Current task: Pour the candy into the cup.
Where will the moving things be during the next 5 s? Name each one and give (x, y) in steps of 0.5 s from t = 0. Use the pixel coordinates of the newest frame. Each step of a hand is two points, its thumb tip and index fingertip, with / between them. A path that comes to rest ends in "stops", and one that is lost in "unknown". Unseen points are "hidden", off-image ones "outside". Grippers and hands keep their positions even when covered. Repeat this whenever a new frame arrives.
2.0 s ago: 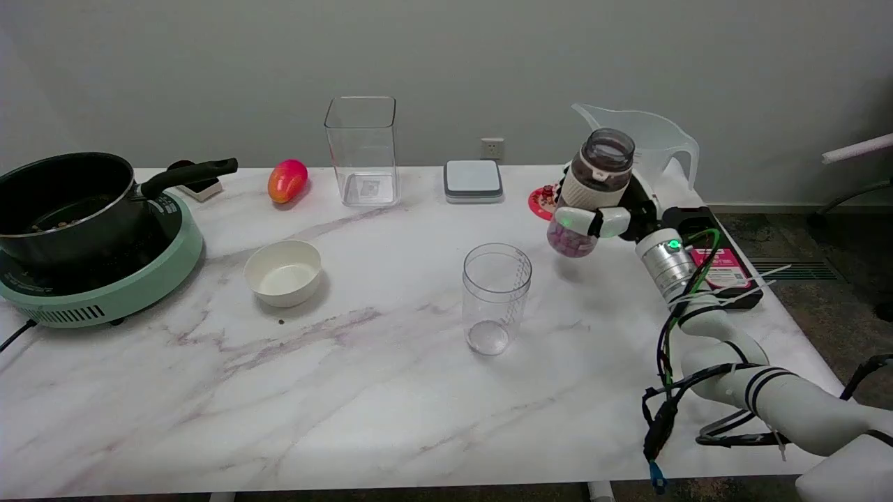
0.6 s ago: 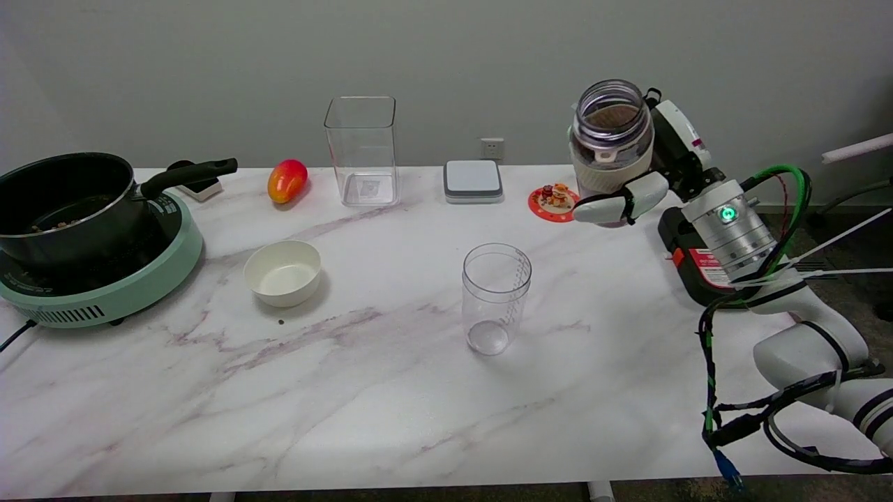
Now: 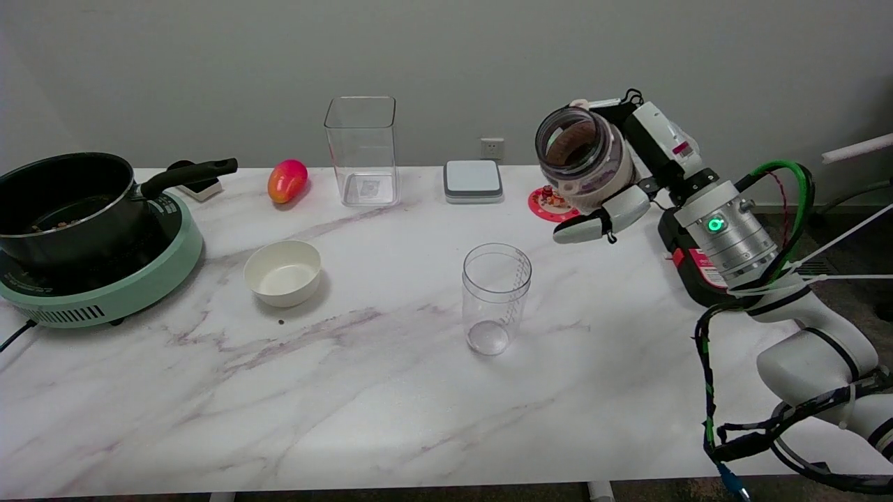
clear candy bottle with beige sleeve: (593, 163) (594, 177) (597, 185) (592, 188) (585, 194) (585, 197) (587, 194) stops
five-fingered robot hand: (554, 236)/(565, 131) (560, 251)/(569, 139) (564, 259)/(571, 149) (557, 261)/(557, 156) (551, 264)/(543, 166) (555, 268)/(540, 170) (565, 264)/(540, 170) (570, 261)/(540, 169) (573, 258)/(540, 168) (576, 255)/(540, 166) (577, 252)/(539, 164)

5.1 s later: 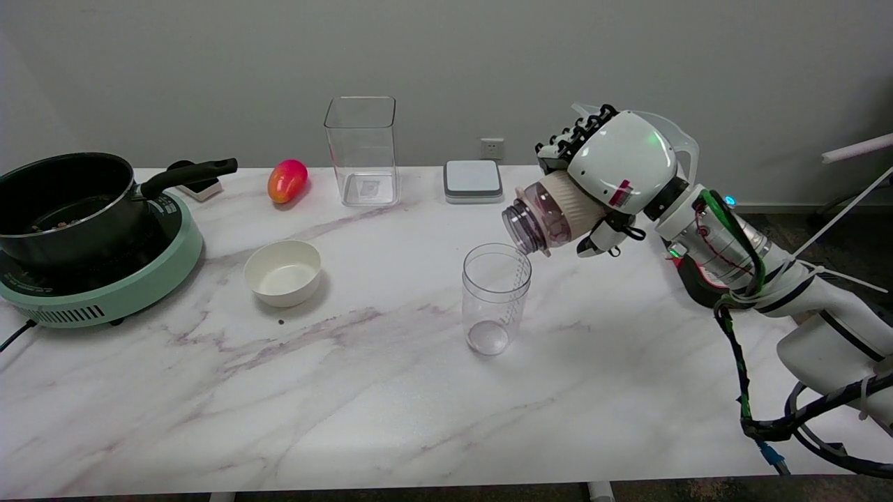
clear candy bottle with beige sleeve: (587, 188) (583, 187) (579, 188) (578, 188) (576, 187) (575, 187) (575, 185) (575, 184) (573, 184) (569, 189) (568, 189)
five-fingered robot hand: (578, 251)/(539, 163) (576, 247)/(536, 159) (572, 247)/(530, 160) (572, 245)/(527, 160) (572, 243)/(524, 159) (572, 241)/(520, 159) (573, 238)/(517, 159) (575, 236)/(513, 159) (575, 234)/(509, 163) (573, 238)/(504, 168) (573, 237)/(502, 168)

